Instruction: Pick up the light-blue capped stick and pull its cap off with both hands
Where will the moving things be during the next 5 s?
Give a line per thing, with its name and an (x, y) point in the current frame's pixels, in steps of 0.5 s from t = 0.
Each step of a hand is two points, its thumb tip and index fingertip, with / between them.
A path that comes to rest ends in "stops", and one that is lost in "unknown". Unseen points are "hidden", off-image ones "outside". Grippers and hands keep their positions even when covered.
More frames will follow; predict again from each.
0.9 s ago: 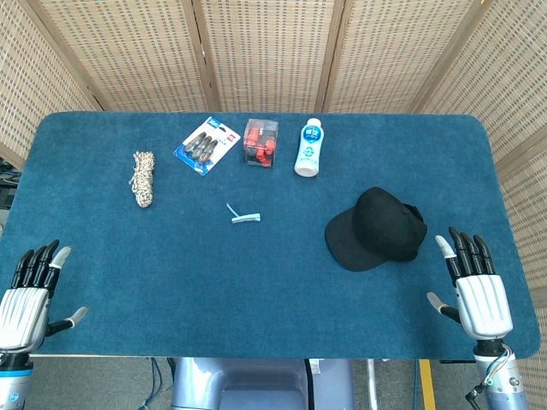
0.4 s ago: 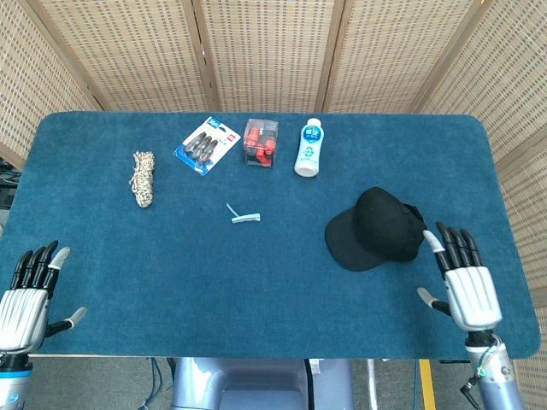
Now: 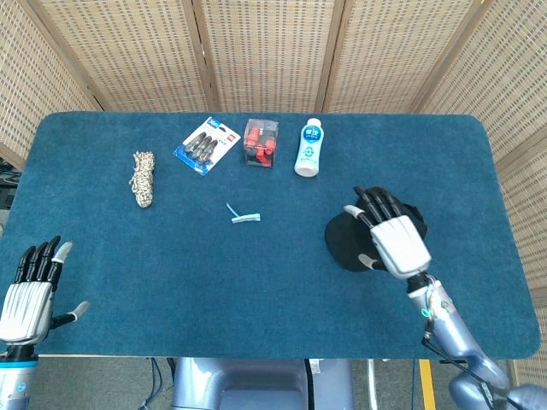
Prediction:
left robot hand: (87, 303)/(70, 243) (86, 290)/(70, 231) (84, 286)/(66, 228) (80, 285)/(60, 227) (77, 284)/(57, 227) (76, 285)/(56, 227) (88, 278)/(71, 221) (130, 239)/(133, 183) (182, 227)/(197, 181) (203, 226)/(218, 190) (221, 220)/(231, 198)
right robot hand: (360, 256)/(345, 208) (286, 224)/(276, 195) (264, 226)/(255, 201) (259, 222)/(253, 204) (251, 224)/(244, 210) (251, 224)/(245, 212) (248, 220)/(243, 209) (258, 220)/(253, 209) (263, 222)/(259, 211) (261, 226)/(256, 215) (261, 227)/(256, 217)

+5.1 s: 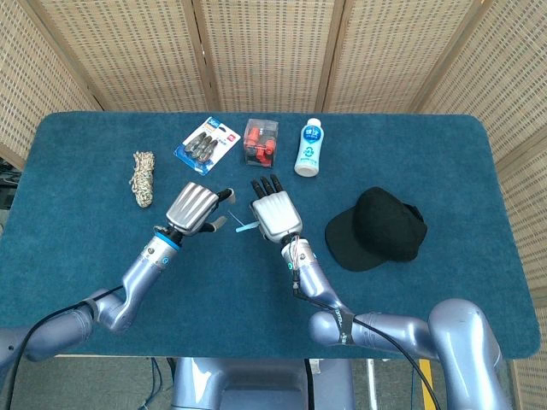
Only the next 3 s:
light-blue stick: (250, 226) (251, 225) (255, 222) (257, 220) (272, 215) (284, 213) (284, 213)
thin light-blue cap: (236, 218) (238, 217) (240, 215) (242, 215) (187, 209) (178, 213) (178, 217)
left robot hand: (225, 219)/(233, 199) (230, 218)/(237, 203) (234, 215)/(238, 208) (236, 214)/(239, 208) (181, 209)/(183, 202) (148, 220)/(150, 172) (97, 233)/(74, 173)
right robot hand: (261, 227)/(256, 217) (262, 227)/(258, 216) (266, 223)/(262, 213) (268, 222)/(264, 212) (283, 218)/(279, 208) (292, 229)/(279, 174) (338, 228)/(324, 173)

